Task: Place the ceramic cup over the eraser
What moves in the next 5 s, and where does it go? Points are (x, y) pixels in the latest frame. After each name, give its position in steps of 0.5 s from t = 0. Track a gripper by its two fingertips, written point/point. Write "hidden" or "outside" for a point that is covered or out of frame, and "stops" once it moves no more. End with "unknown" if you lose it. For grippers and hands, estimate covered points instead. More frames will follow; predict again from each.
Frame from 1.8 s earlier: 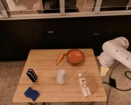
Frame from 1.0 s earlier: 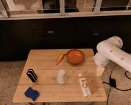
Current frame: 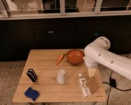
robot's right gripper: (90, 76)/(83, 61) (84, 77)/(77, 61) (80, 78)/(73, 63) (76, 79)/(68, 64) (71, 79)/(64, 64) (68, 79)/(61, 65) (67, 79)/(59, 64) (66, 78)/(58, 64) (65, 78)/(57, 64) (63, 77)/(55, 63) (61, 76)/(53, 63)

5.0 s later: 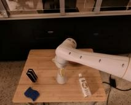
robot's right gripper: (61, 76)/(53, 63) (61, 76)/(53, 63) (61, 77)/(53, 64) (60, 77)/(52, 64) (60, 77)/(52, 64) (59, 77)/(51, 64) (60, 78)/(52, 65) (60, 78)/(52, 66) (60, 78)/(52, 66) (60, 78)/(52, 66) (60, 79)/(53, 67)

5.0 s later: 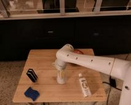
white ceramic cup: (61, 77) (61, 77) (61, 76) (60, 76) (60, 76) (59, 75) (59, 75) (57, 74) (55, 73) (52, 72) (50, 71)
robot's right gripper: (60, 79)/(53, 67) (61, 80)/(54, 68) (63, 80)/(55, 69) (64, 80)/(56, 69) (63, 79)/(58, 72) (60, 76)/(59, 74) (58, 74)/(57, 73) (55, 72)/(54, 71) (52, 68)/(51, 67) (47, 65)/(46, 64) (41, 64)/(40, 63)

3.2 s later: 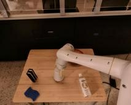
white ceramic cup: (59, 75) (56, 74) (54, 73) (51, 72) (49, 71) (47, 70) (44, 69) (42, 68) (39, 68) (37, 67) (35, 66)
robot's right gripper: (58, 73)/(57, 72) (54, 70)/(54, 69) (49, 66)/(48, 66) (44, 65)/(44, 64) (40, 64)/(40, 63) (38, 63)/(38, 63) (38, 63)/(38, 63) (38, 63)/(37, 62) (38, 63)/(37, 62) (37, 63)/(37, 62) (34, 64)/(33, 64)

